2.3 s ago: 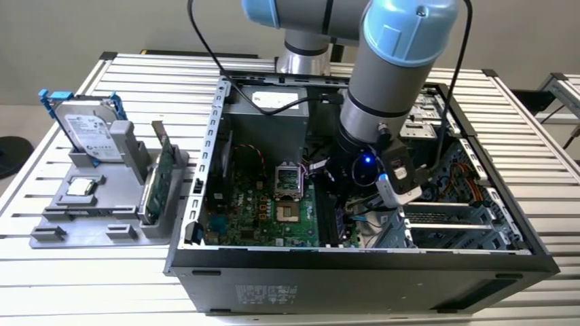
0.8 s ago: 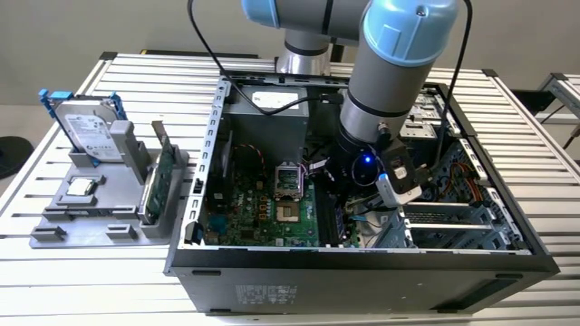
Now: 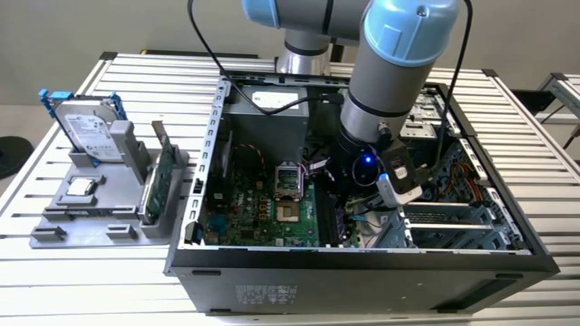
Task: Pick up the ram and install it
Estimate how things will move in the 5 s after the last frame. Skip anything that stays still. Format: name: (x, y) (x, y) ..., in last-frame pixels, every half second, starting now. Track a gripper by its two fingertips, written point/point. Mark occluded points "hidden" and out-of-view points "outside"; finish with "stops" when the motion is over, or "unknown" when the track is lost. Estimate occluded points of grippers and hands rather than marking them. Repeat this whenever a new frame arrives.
gripper: (339, 204)/(339, 204) (339, 204)/(339, 204) (339, 205)/(339, 205) (339, 206)/(339, 206) (339, 206)/(339, 206) (365, 203)/(316, 201) (367, 200)/(316, 198) (369, 194)/(318, 192) (372, 188)/(319, 186) (344, 192)/(344, 192) (344, 192)/(344, 192)

